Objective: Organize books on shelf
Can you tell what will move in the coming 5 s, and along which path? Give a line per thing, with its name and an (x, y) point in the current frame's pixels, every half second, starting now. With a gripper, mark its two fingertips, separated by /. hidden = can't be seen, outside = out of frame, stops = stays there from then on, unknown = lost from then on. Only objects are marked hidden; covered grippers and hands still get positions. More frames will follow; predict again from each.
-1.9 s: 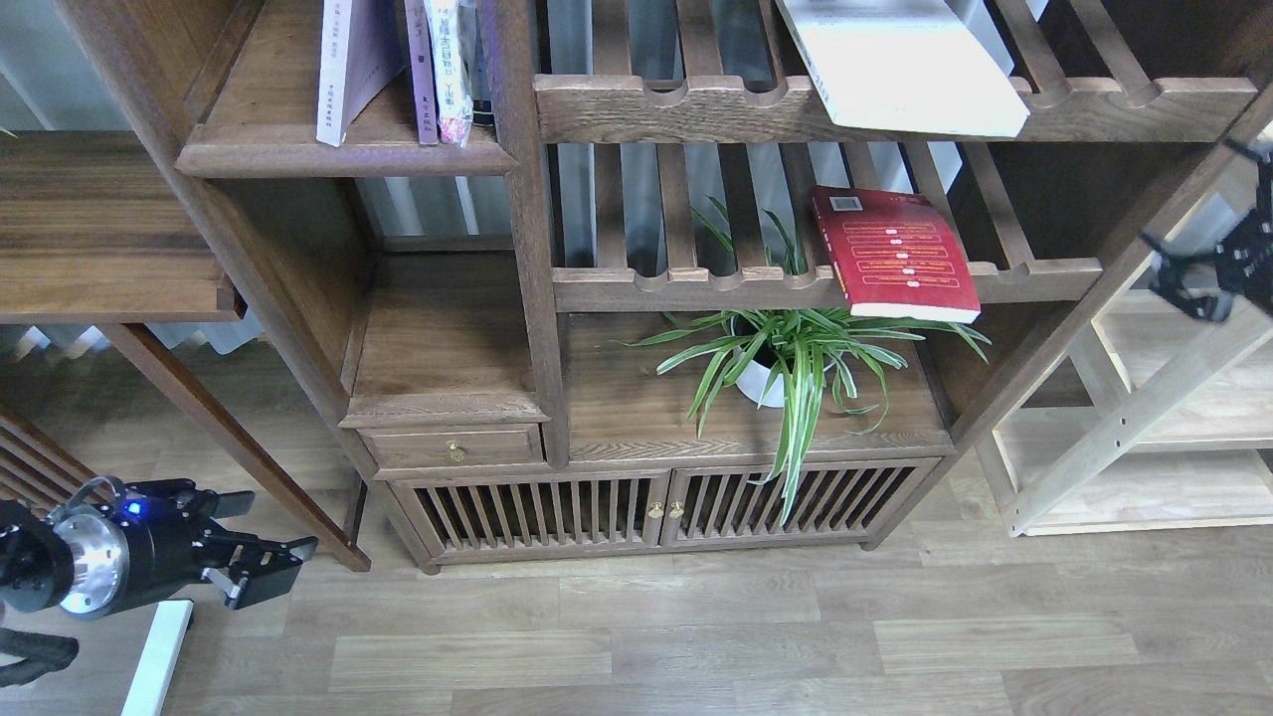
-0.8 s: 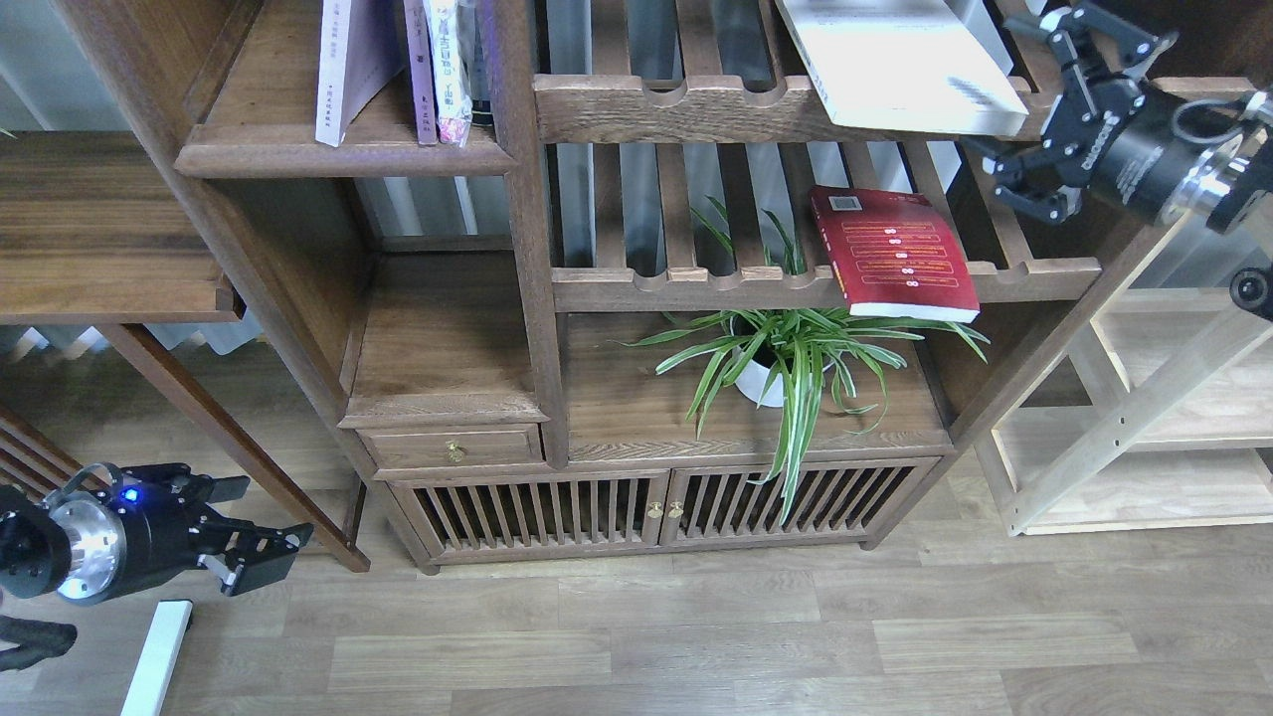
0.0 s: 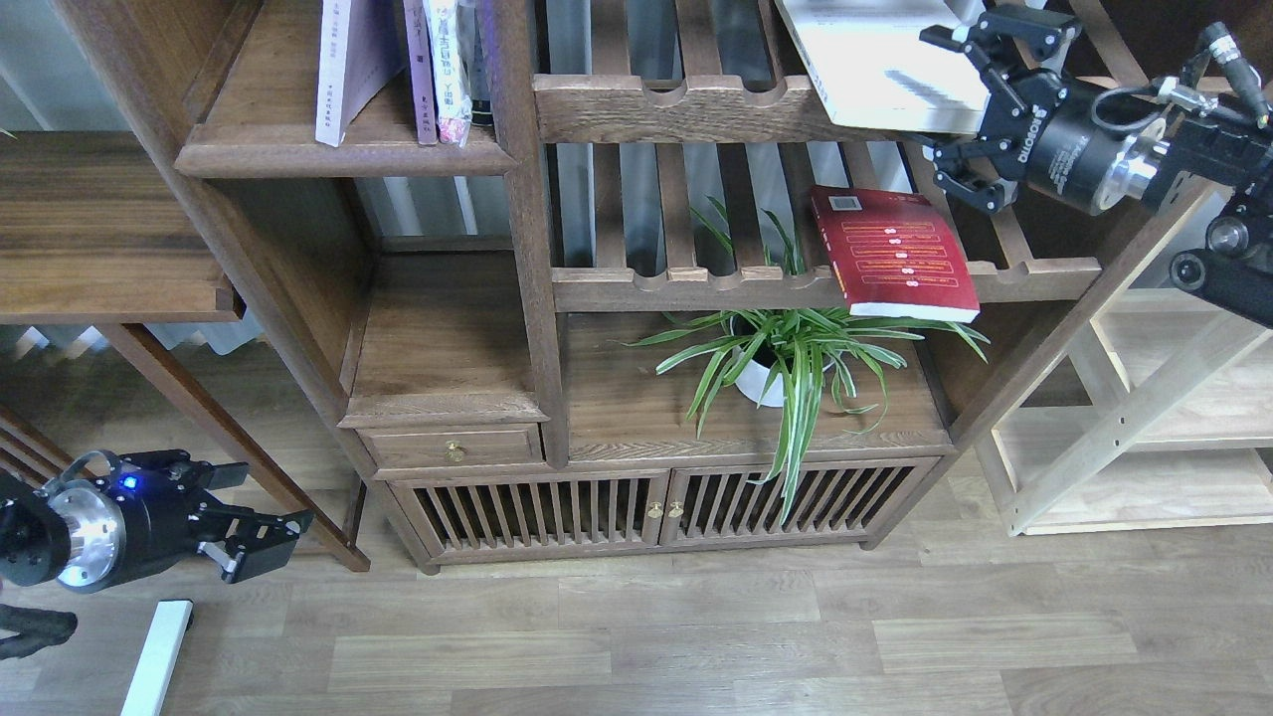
green and white book: (895, 50) (901, 24) (995, 7) (1084, 8) (1172, 12) (1247, 16) (1262, 22) (1250, 110) (1239, 295) (1160, 453) (1032, 519)
robot's left gripper: (291, 465)/(254, 535) (290, 464)/(253, 534) (280, 462)/(243, 533) (278, 461)/(242, 531) (279, 460)/(243, 530) (280, 460)/(244, 530) (279, 460)/(243, 530) (286, 458)/(250, 528) (319, 465)/(285, 533) (387, 484)/(353, 549) (474, 519)/(437, 579)
robot's right gripper: (907, 40)/(924, 31) (959, 20)/(959, 20) outside outside outside outside outside outside outside outside (1214, 488)/(1215, 488)

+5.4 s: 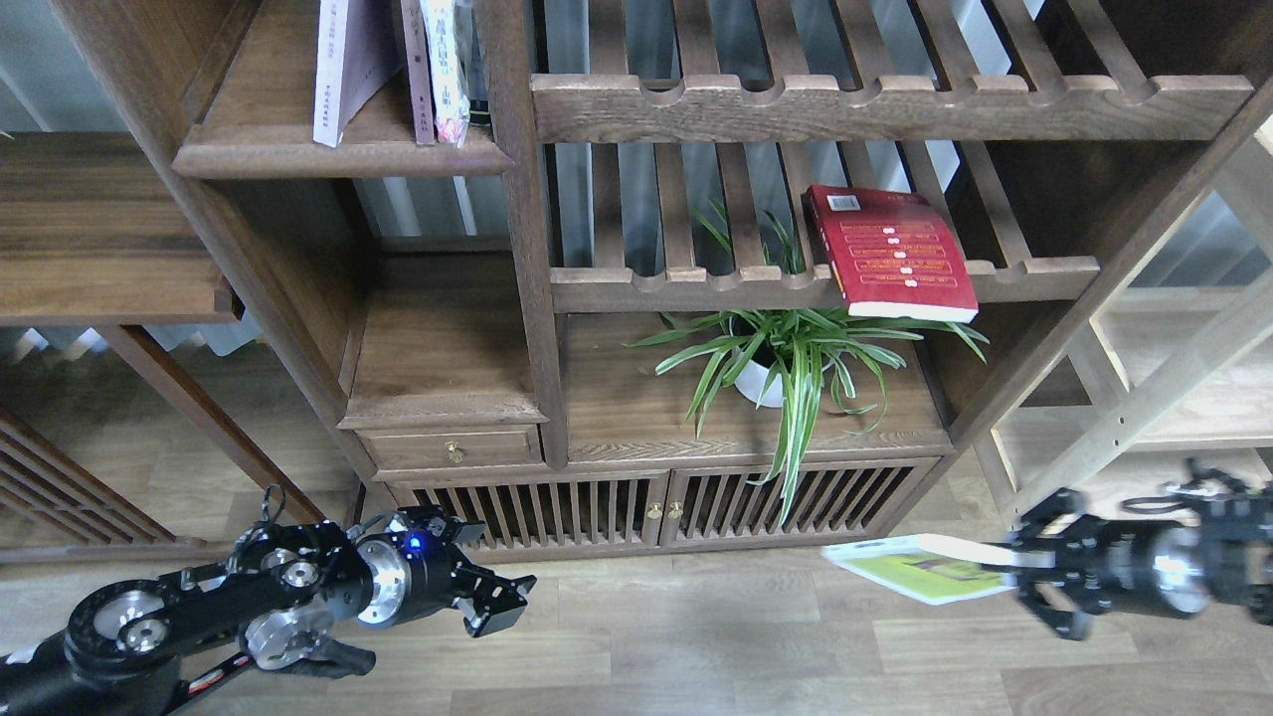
green and white book: (935, 569) (811, 586) (749, 580) (707, 564) (687, 556) (675, 549) (677, 549) (690, 547) (675, 499) (590, 420) (393, 269)
robot's left gripper: (519, 531)/(479, 586) (581, 561)/(524, 602) (635, 575)/(576, 606) (634, 566)/(576, 589) (632, 554)/(577, 576) (639, 568)/(611, 578) (623, 564)/(623, 564) (636, 566)/(636, 566) (630, 534)/(630, 534) (568, 457)/(568, 457) (390, 308)/(390, 308)
robot's right gripper: (1000, 519)/(1001, 519) (853, 542)/(855, 542) (803, 531)/(804, 531) (744, 514)/(745, 514) (709, 512)/(710, 511) (688, 500)/(690, 500) (688, 499)/(690, 499) (715, 478)/(763, 481) (908, 430)/(959, 452) (1107, 477)/(1171, 514) (1125, 517)/(1193, 553)

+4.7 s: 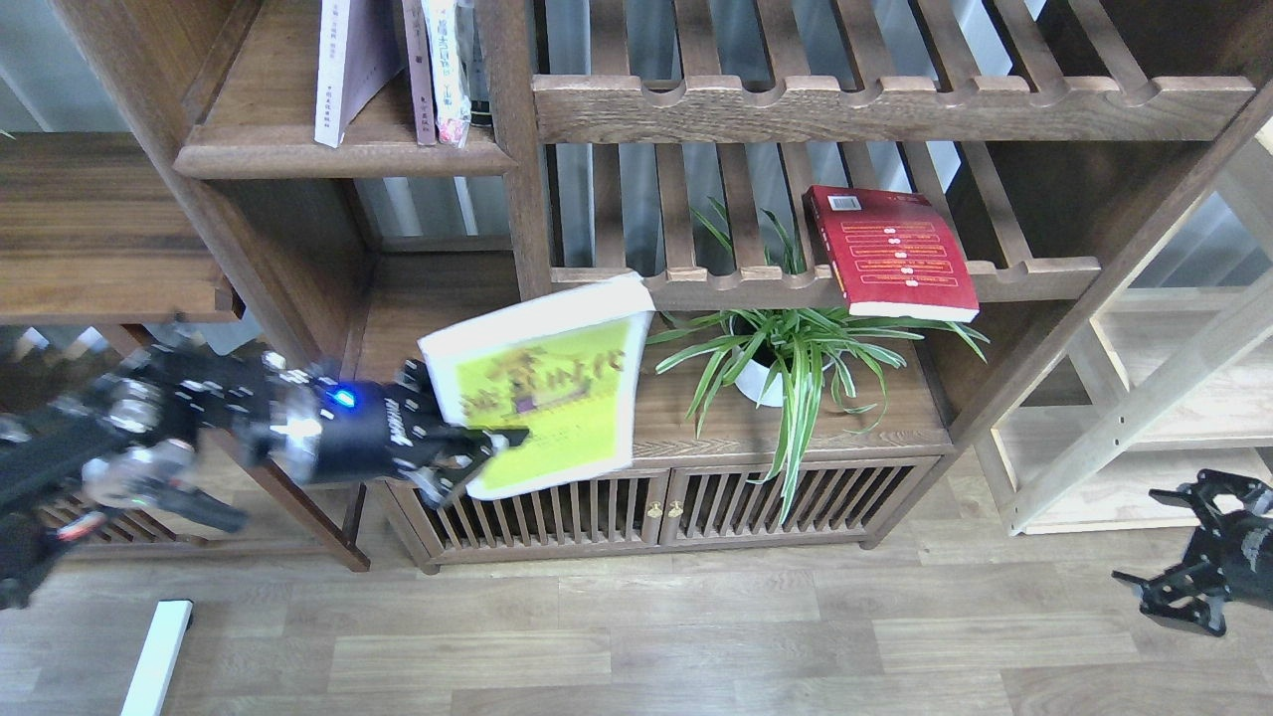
green and white book: (543, 390) (281, 180) (187, 113) (117, 41) (182, 25) (131, 14) (128, 6) (246, 10) (280, 6) (306, 8) (295, 12)
robot's left gripper: (515, 422)/(515, 422) (296, 247)/(296, 247) (157, 142)/(157, 142) (91, 61)/(91, 61) (236, 51)/(236, 51) outside outside outside outside outside outside
robot's right gripper: (1119, 489)/(1185, 526) (1115, 528)/(1183, 562) (1092, 530)/(1159, 563) (1084, 528)/(1150, 561) (1090, 531)/(1156, 563) (1090, 528)/(1156, 561) (1083, 528)/(1150, 560) (1100, 541)/(1168, 573) (1106, 547)/(1175, 579) stops

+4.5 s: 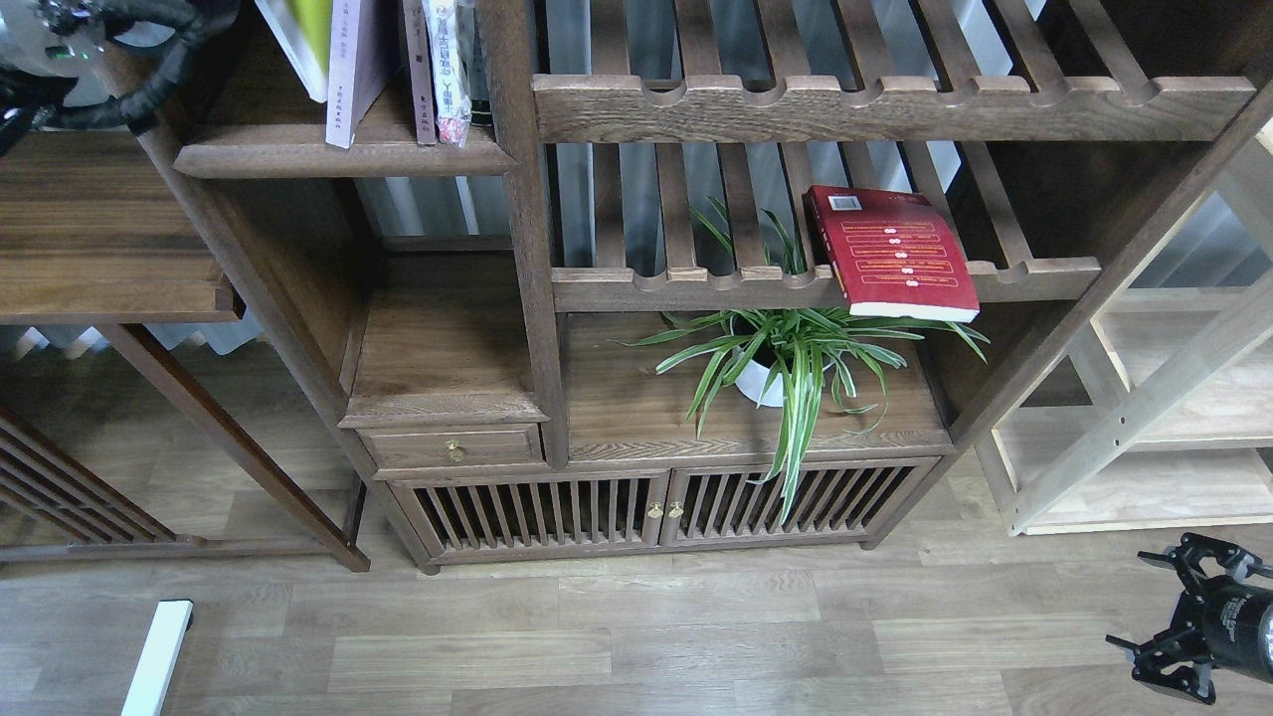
green and white book: (308, 8) (293, 13) (279, 17) (288, 18) (314, 20) (318, 20) (336, 18) (338, 6) (369, 14) (337, 18) (327, 28)
pale lavender book: (364, 54) (364, 54) (364, 54) (368, 54) (385, 55) (386, 56) (394, 56) (398, 56) (417, 56) (408, 56) (399, 56)
robot's left gripper: outside outside (252, 0)/(252, 0) (275, 16)/(275, 16) (332, 43)/(332, 43) (324, 45)/(324, 45) outside outside outside outside (326, 12)/(326, 12)
robot's right gripper: (1107, 553)/(1176, 585) (1104, 556)/(1174, 588) (1094, 562)/(1163, 593) (1089, 565)/(1159, 594) (1095, 569)/(1166, 599) (1092, 571)/(1162, 600) (1092, 571)/(1162, 600) (1091, 572)/(1161, 601) (1082, 574)/(1151, 602) stops

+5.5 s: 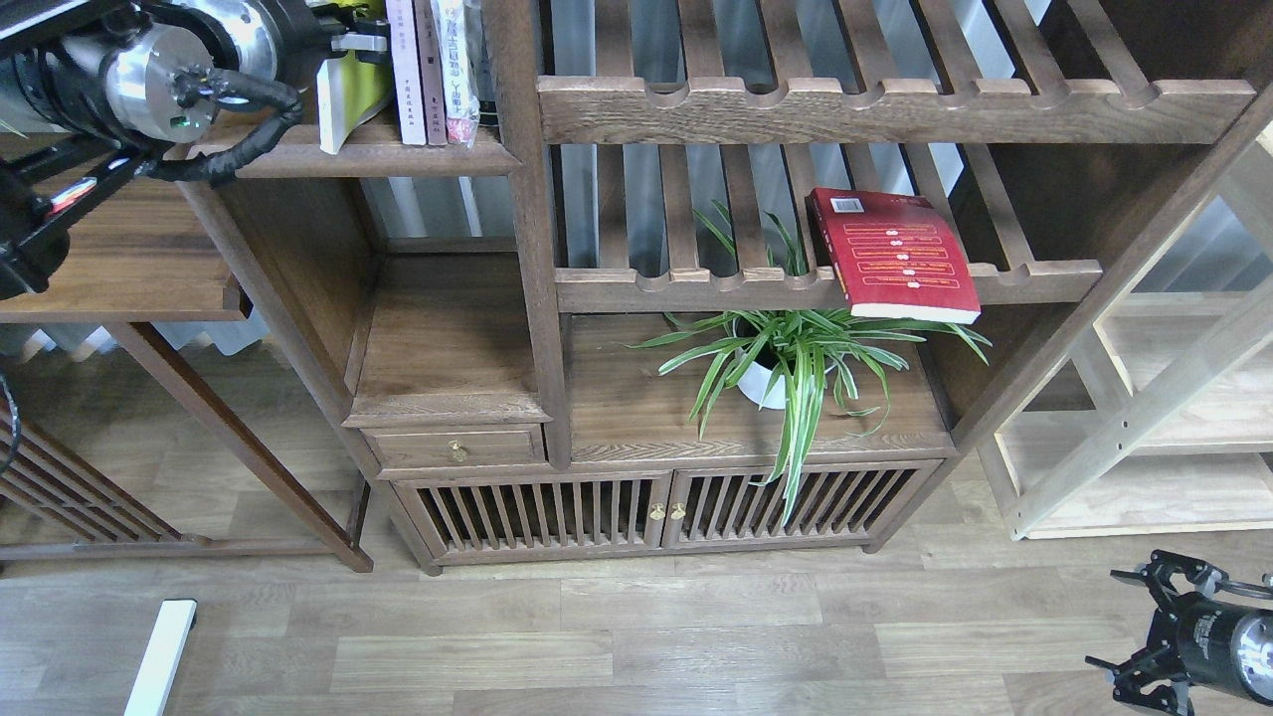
robot's left gripper: (354, 35)/(354, 41) (267, 24)/(267, 24) (335, 36)/(335, 36) (373, 50)/(372, 63) outside/(333, 47) outside/(355, 52) outside/(321, 57) (227, 91)/(215, 167) (217, 388)/(184, 446) (283, 626)/(238, 680) (299, 645)/(256, 698)
robot's right gripper: (1081, 573)/(1150, 602) (1082, 577)/(1151, 606) (1082, 578)/(1151, 607) (1082, 578)/(1152, 607) (1081, 576)/(1150, 605) (1081, 576)/(1150, 605) (1082, 580)/(1151, 609) (1080, 582)/(1149, 611) (1081, 567)/(1150, 597) (1041, 466)/(1105, 483) (936, 395)/(995, 386)

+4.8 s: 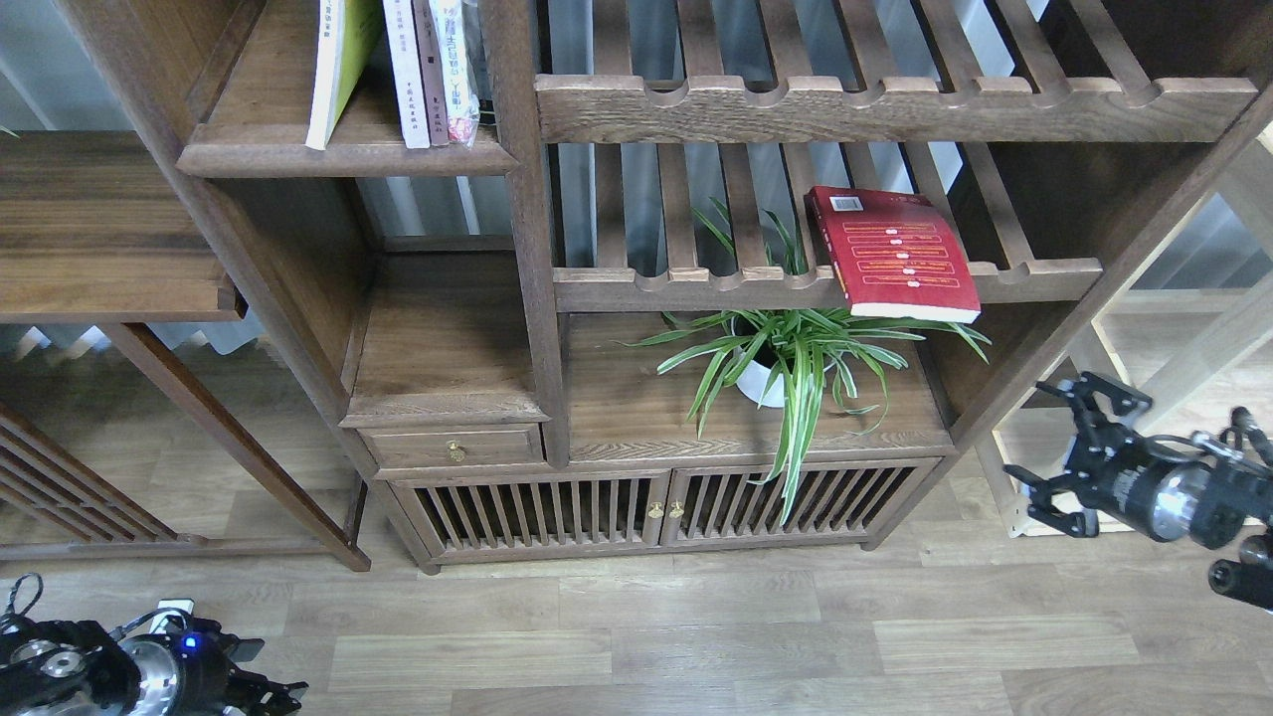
red book: (895, 253) (895, 253) (895, 253) (893, 251) (903, 252) (956, 283) (1017, 317) (1136, 385) (1144, 451) (996, 527) (864, 559)
robot's left gripper: (293, 649)/(249, 703) (287, 628)/(244, 681) (270, 610)/(227, 664) (267, 608)/(223, 661) (262, 612)/(218, 666) (244, 603)/(202, 658) (249, 579)/(206, 642) (276, 555)/(239, 622) (396, 454)/(358, 510) (531, 482)/(488, 535) (590, 542)/(537, 584)
robot's right gripper: (1002, 396)/(1065, 397) (889, 318)/(947, 305) (883, 278)/(945, 266) (910, 244)/(941, 239) (928, 242)/(928, 242) (983, 269)/(983, 269) (1102, 302)/(1102, 302) (1236, 366)/(1236, 366) (1249, 421)/(1249, 421) (1060, 498)/(1060, 498) (918, 518)/(919, 518)

